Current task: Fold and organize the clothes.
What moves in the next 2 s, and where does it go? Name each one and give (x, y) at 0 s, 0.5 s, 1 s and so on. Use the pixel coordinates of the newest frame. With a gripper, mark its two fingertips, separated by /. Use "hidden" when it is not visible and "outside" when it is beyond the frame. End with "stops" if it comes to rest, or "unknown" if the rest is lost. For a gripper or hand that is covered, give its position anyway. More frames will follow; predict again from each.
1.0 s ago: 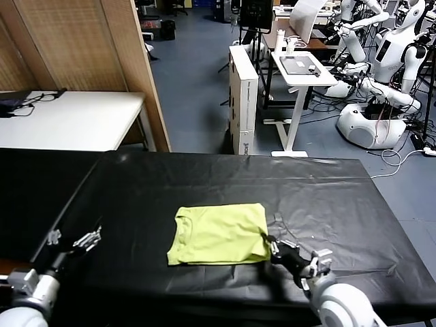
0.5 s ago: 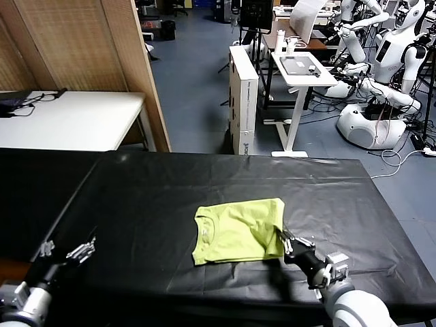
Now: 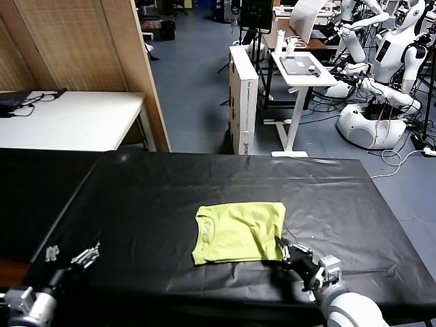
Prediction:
robot's left gripper: (70, 231)/(101, 232) (74, 232)/(105, 234) (77, 233)/(107, 235) (81, 235)/(111, 237) (84, 242)/(113, 244)
robot's right gripper: (279, 234)/(277, 235) (278, 238)/(275, 238) (293, 236)/(276, 241) (319, 218)/(292, 225) (323, 217)/(295, 224)

